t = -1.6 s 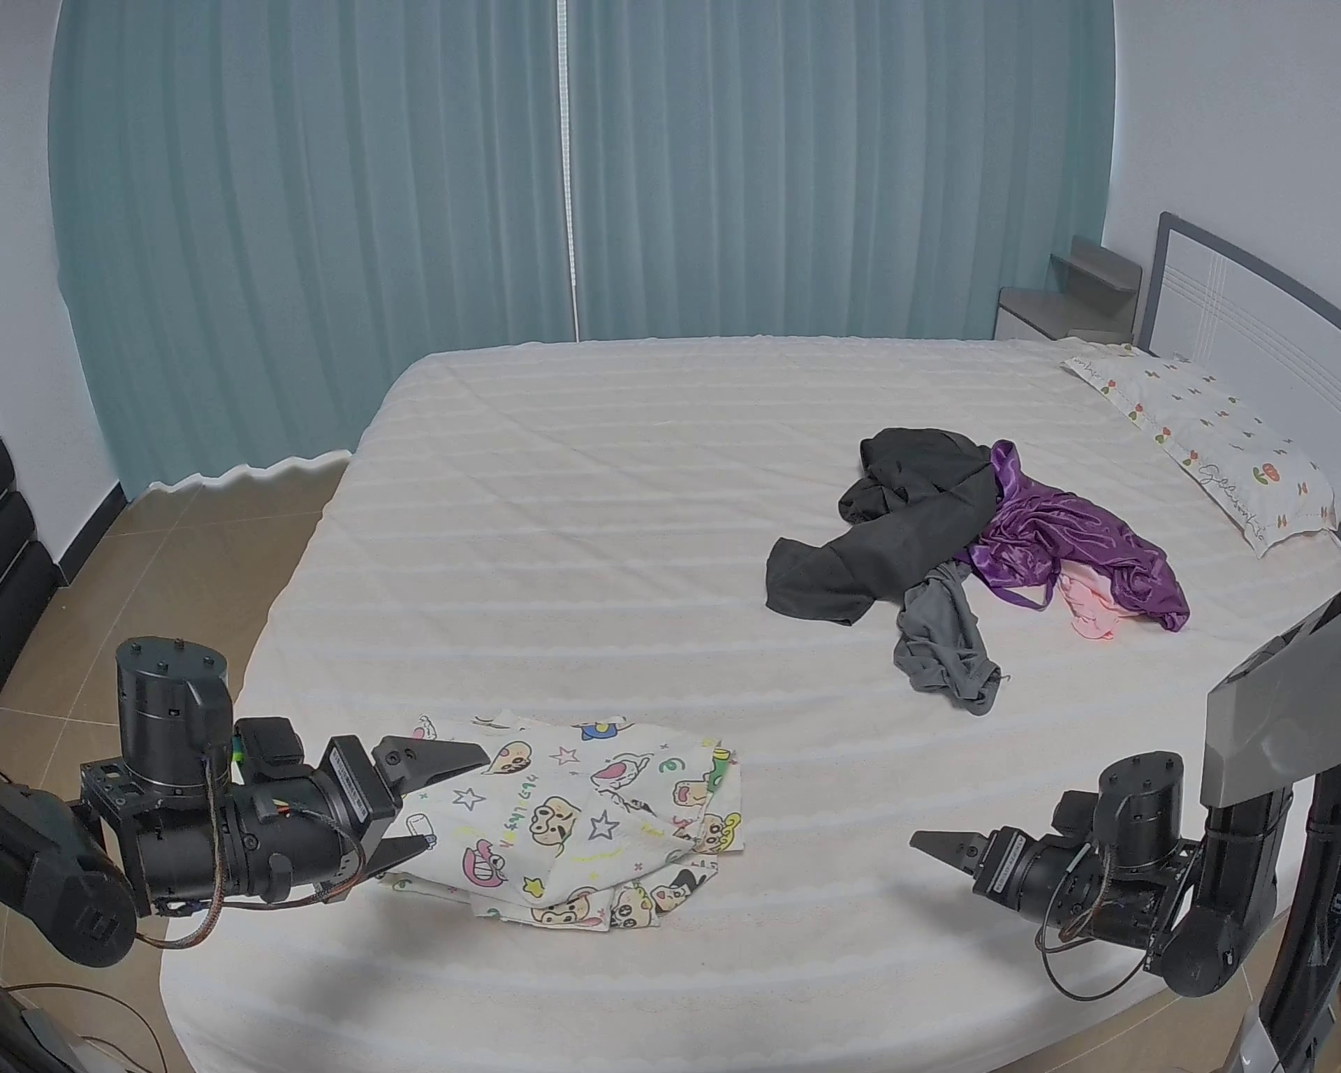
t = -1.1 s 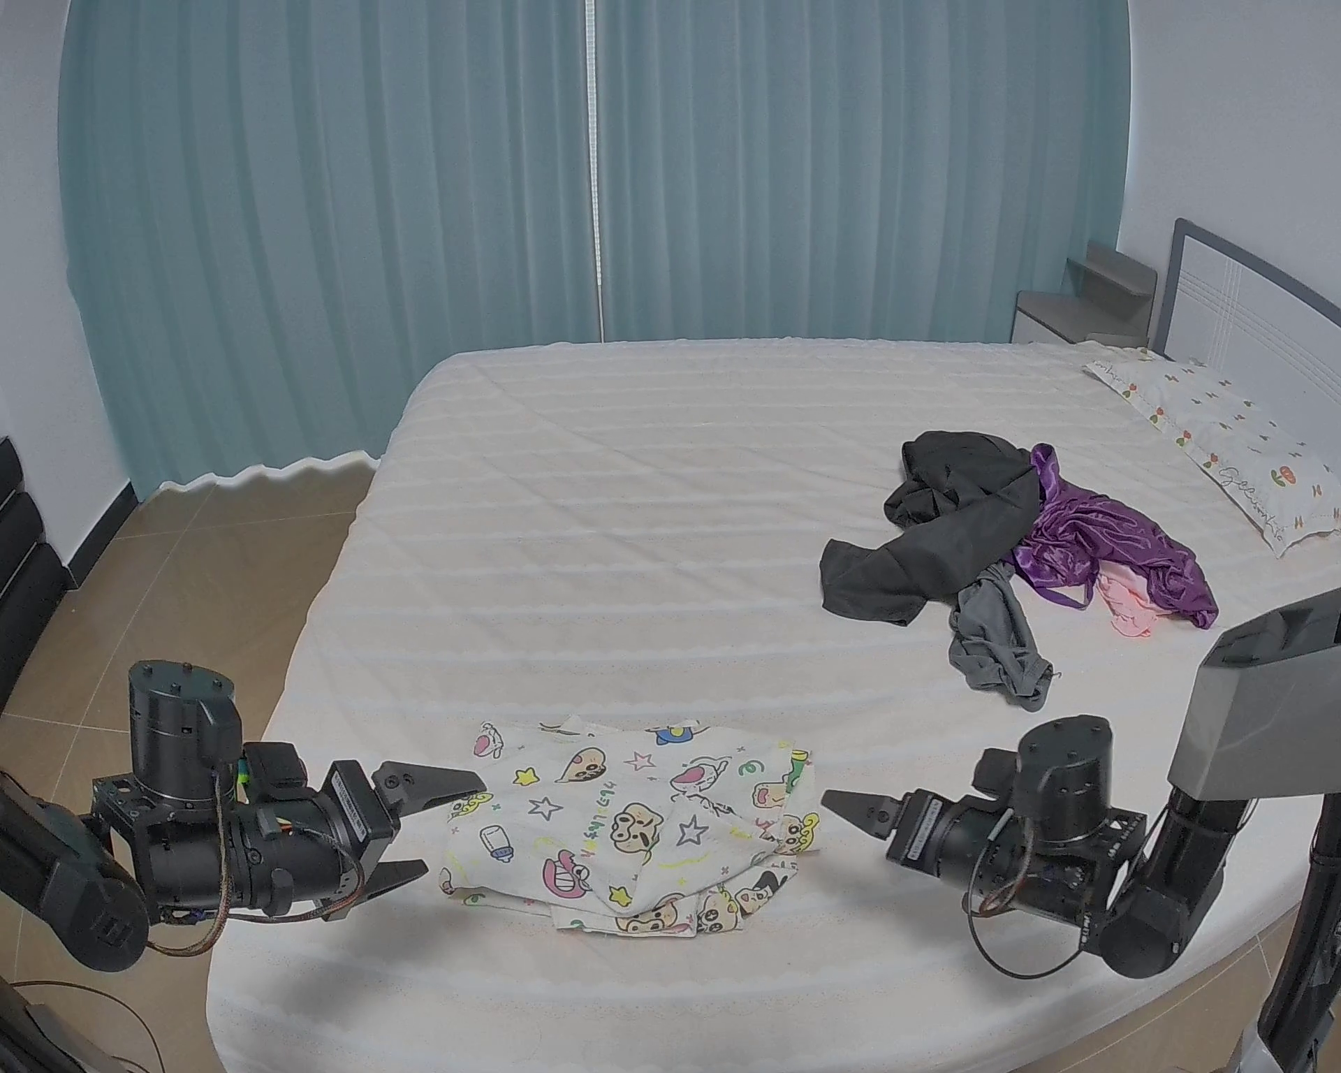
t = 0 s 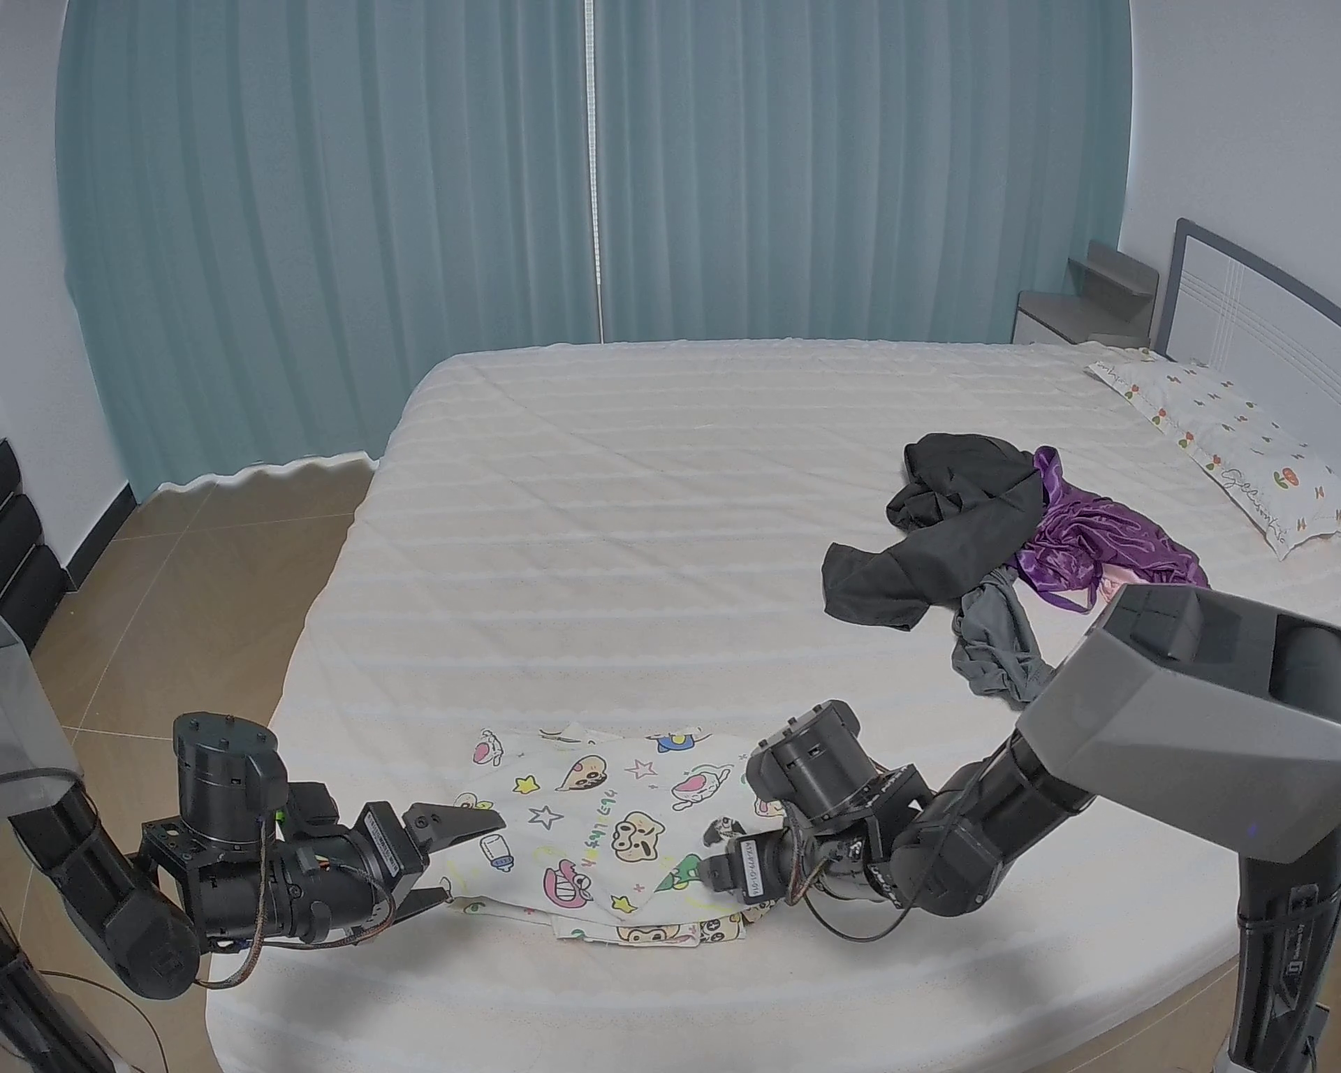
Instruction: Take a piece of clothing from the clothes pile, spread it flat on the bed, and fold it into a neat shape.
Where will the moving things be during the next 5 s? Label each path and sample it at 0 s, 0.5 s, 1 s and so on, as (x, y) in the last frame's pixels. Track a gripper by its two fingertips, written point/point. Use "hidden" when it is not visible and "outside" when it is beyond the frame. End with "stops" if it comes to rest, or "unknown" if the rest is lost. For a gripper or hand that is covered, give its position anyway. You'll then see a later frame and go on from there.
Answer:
robot's right gripper: (718, 867)/(821, 845) (765, 864)/(873, 843) (708, 764)/(803, 783) (736, 756)/(760, 762) (777, 731)/(781, 732) (789, 705)/(792, 706) (786, 696)/(817, 710) (774, 726)/(855, 762) (724, 843)/(816, 860) (770, 871)/(776, 872) (802, 906)/(807, 906)

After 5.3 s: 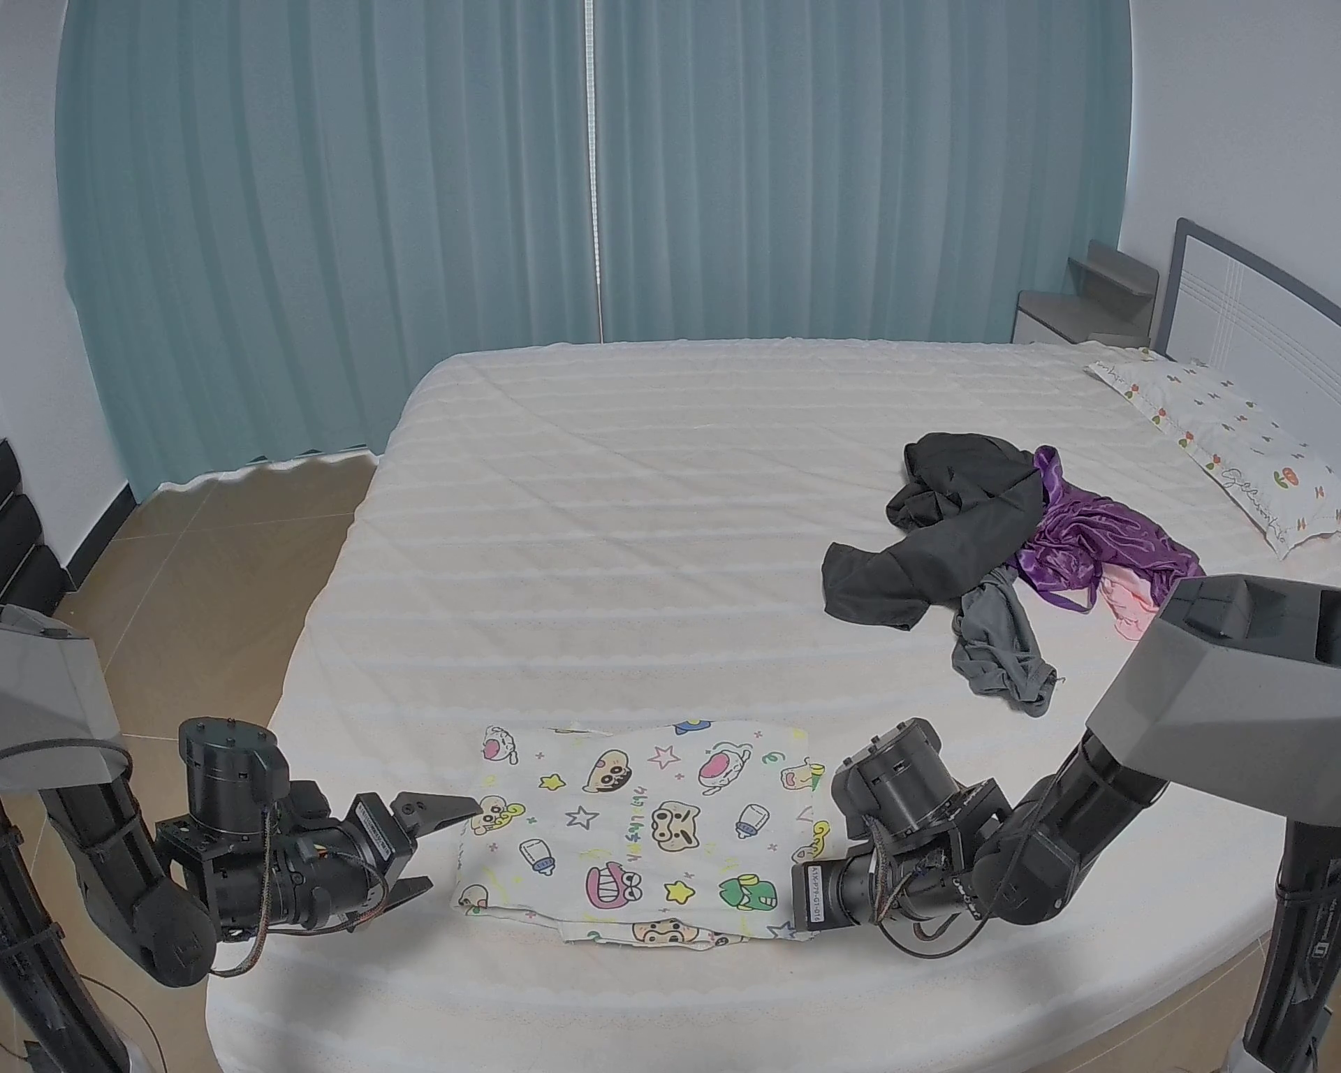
white cartoon-print garment: (645, 832) (641, 834) (641, 834) (639, 834) (639, 837) (637, 838) (627, 838) (618, 838) (618, 836) (587, 838) (589, 840)
robot's left gripper: (428, 880)/(476, 810) (416, 824)/(473, 771) (442, 812)/(510, 795) (483, 816)/(553, 805) (526, 822)/(534, 821) (527, 823)/(535, 821) (530, 826)/(538, 824) (515, 815)/(524, 813) (512, 819)/(521, 817) (468, 819)/(476, 816) (423, 817)/(467, 800)
robot's right gripper: (799, 901)/(804, 900) (755, 875)/(853, 870) (740, 808)/(835, 813) (702, 808)/(795, 822) (734, 819)/(741, 820) (734, 817)/(741, 819) (735, 813)/(742, 815) (731, 805)/(738, 806) (731, 799)/(738, 801) (710, 797)/(717, 799) (701, 795)/(708, 797)

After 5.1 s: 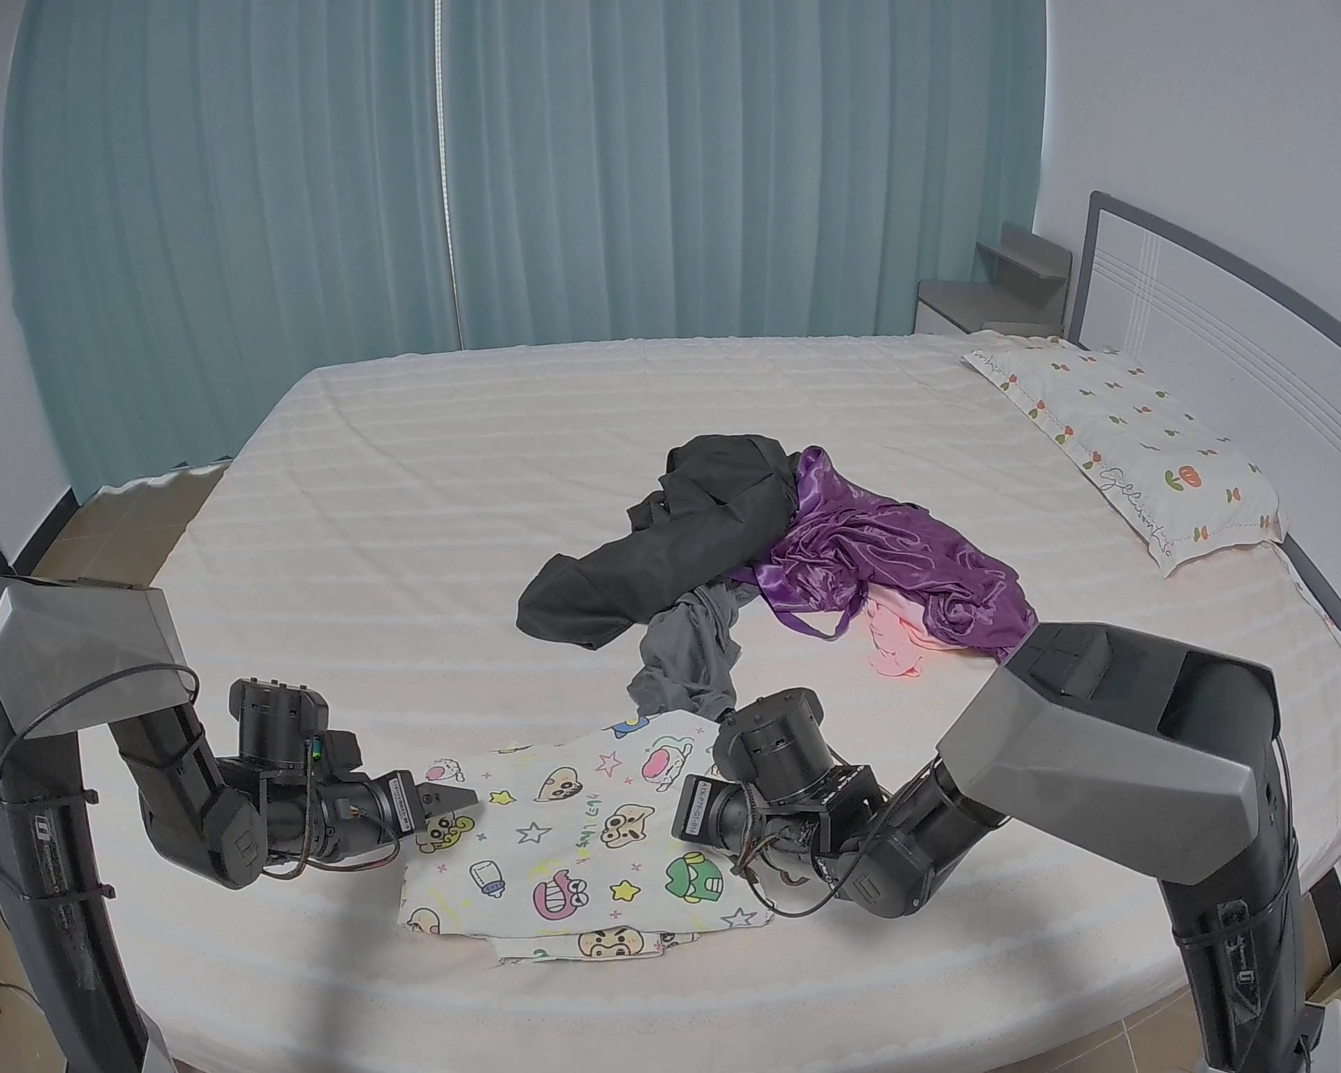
robot's left gripper: (410, 820)/(473, 797) (400, 819)/(467, 794) (394, 818)/(459, 791) (394, 819)/(459, 792) (393, 816)/(459, 789) (349, 769)/(414, 738) (220, 720)/(283, 689) (139, 848)/(194, 853) (91, 898)/(174, 947) (55, 901)/(143, 934) (20, 897)/(104, 911)
robot's right gripper: (699, 798)/(706, 799) (672, 792)/(762, 813) (719, 855)/(781, 854) (774, 886)/(779, 885) (743, 877)/(811, 866) (830, 754)/(933, 757) (1052, 701)/(1139, 715) (1221, 776)/(1290, 772) (1274, 818)/(1340, 812) (1287, 863)/outside (1302, 863)/outside

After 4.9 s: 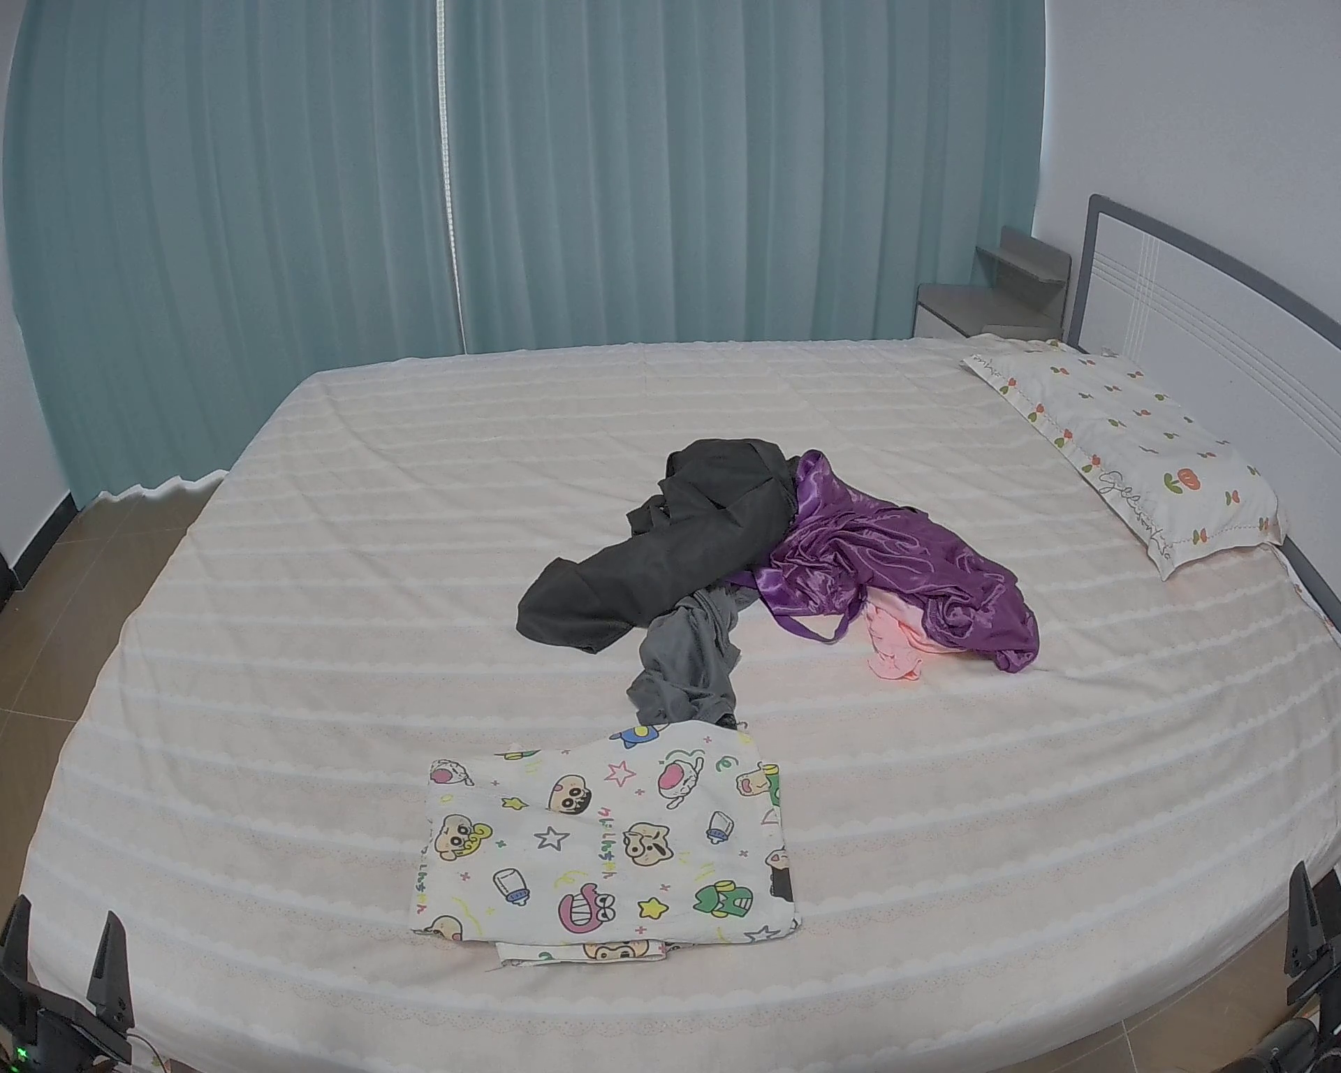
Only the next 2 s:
robot's left gripper: (26, 899)/(110, 915) (8, 899)/(89, 911) (51, 908)/(143, 945) (83, 899)/(183, 970) (78, 900)/(175, 959)
robot's right gripper: (1301, 863)/outside (1284, 880)/outside stops

